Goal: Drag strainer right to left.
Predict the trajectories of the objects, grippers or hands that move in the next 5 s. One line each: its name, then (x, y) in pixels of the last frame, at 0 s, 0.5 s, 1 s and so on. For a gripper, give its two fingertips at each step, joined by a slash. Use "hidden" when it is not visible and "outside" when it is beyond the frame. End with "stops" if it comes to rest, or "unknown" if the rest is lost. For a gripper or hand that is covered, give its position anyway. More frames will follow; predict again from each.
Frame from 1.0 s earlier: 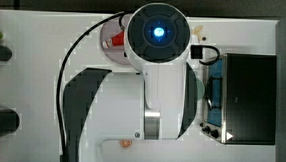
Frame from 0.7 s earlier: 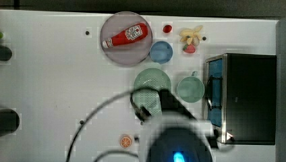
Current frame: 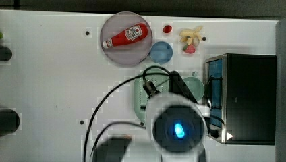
green oval strainer: (152, 96) (152, 96) (152, 96) (152, 96) (147, 96) (134, 97) (117, 99) (100, 99) (82, 99) (67, 96) (53, 98)
gripper: (166, 115)/(151, 91) (155, 115)/(150, 95) (152, 108)/(149, 90) (143, 106)/(142, 88) (133, 107)/(131, 89) (121, 109)/(120, 91) (103, 108)/(104, 90) (85, 110)/(85, 92) (70, 108)/(70, 90) (56, 107)/(57, 89) (50, 107)/(50, 89)

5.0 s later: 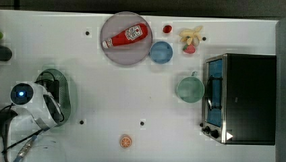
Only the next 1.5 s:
green oval strainer: (53, 98) (59, 97) hidden (59, 97)
gripper: (50, 107)/(51, 89) (60, 109)/(60, 91) (75, 96)/(67, 73) (181, 87)/(163, 57)

